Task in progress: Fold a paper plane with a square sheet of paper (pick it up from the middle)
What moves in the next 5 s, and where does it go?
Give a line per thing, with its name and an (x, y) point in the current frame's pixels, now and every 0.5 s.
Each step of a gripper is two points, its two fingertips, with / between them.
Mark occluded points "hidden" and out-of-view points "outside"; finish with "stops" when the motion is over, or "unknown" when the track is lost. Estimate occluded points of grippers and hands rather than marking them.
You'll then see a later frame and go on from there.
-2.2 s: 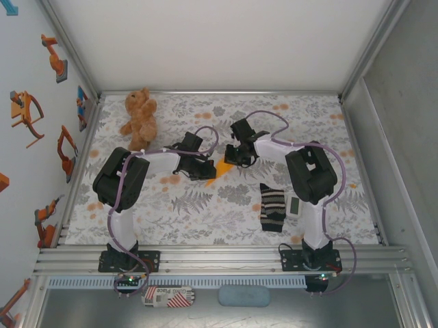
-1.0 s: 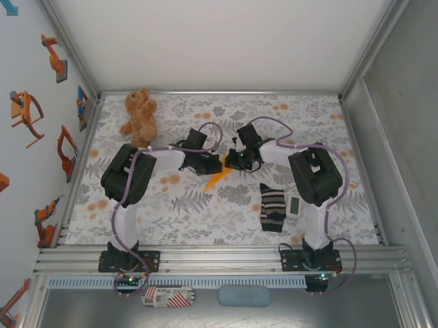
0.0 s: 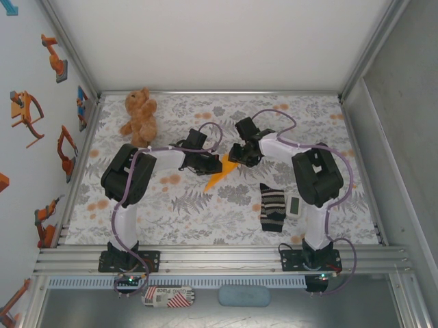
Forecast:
robot's right gripper: (232, 160)/(240, 162) (235, 163)/(241, 164) (237, 163)/(241, 164) (238, 164)/(241, 164) (238, 164)/(241, 164) (235, 158)/(239, 159) (230, 164)/(230, 164) (232, 165)/(232, 165) (248, 154)/(248, 154) (234, 158)/(234, 158) (234, 161)/(234, 161)

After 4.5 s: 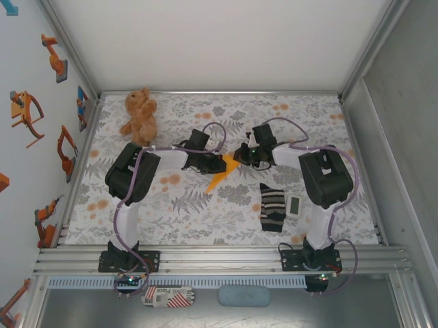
orange paper plane: (222, 169) (222, 169) (222, 169) (222, 169) (221, 170) (220, 170) (220, 172) (219, 170) (217, 166) (215, 161) (211, 157)
robot's left gripper: (226, 171)/(226, 171) (226, 169)/(226, 169) (231, 168)/(231, 168) (231, 170)/(231, 170) (224, 177)/(224, 177) (211, 177)/(214, 177) (171, 162)/(192, 159) (161, 165)/(183, 160) (163, 166)/(184, 161) (163, 166)/(184, 161) (154, 170)/(174, 161)
robot's right gripper: (234, 158)/(234, 158) (234, 161)/(234, 161) (234, 161)/(234, 161) (233, 161)/(233, 161) (231, 162)/(231, 162) (232, 161)/(232, 161) (224, 155)/(234, 157) (214, 162)/(226, 165) (221, 167)/(228, 169) (226, 163)/(226, 163) (215, 142)/(215, 142)

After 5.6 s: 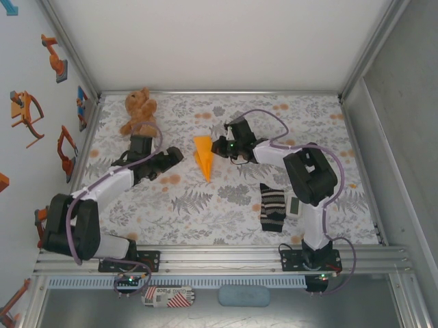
orange paper plane: (204, 153) (211, 157) (211, 157) (212, 157) (212, 157) (211, 157) (210, 157) (210, 158) (211, 158) (213, 157) (230, 145)
robot's left gripper: (163, 168)/(180, 157) (189, 160)/(198, 154) (199, 158)/(206, 154) (204, 155)/(205, 155) (200, 158)/(200, 158) (201, 157)/(201, 157) (201, 157)/(201, 157) (202, 157)/(202, 157) (202, 157)/(202, 157) (198, 158)/(203, 154) (174, 155)/(188, 148)
robot's right gripper: (211, 149)/(211, 149) (219, 154)/(219, 154) (220, 153)/(220, 153) (220, 153)/(220, 153) (224, 156)/(224, 156) (223, 153)/(227, 155) (209, 165)/(215, 166) (204, 163)/(212, 164) (208, 166)/(214, 167) (212, 166)/(213, 166) (234, 150)/(234, 150)

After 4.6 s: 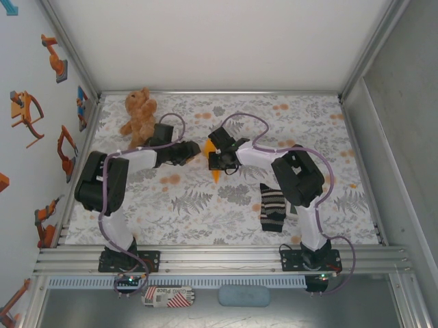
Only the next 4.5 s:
orange paper plane: (214, 156) (234, 142) stops
robot's left gripper: (194, 156)/(201, 152) (171, 157)/(187, 150) (170, 160)/(186, 153) (170, 161)/(186, 154) (167, 162)/(186, 154) (154, 154)/(175, 147) (126, 156)/(150, 148) (108, 161)/(133, 154) (117, 159)/(140, 156) (120, 158)/(142, 155)
robot's right gripper: (214, 165)/(215, 165) (235, 149)/(235, 149) (234, 153)/(238, 153) (233, 153)/(239, 152) (233, 152)/(239, 151) (233, 131)/(243, 132) (284, 127)/(308, 132) (315, 158)/(337, 167) (308, 154)/(330, 161) (300, 152)/(321, 156)

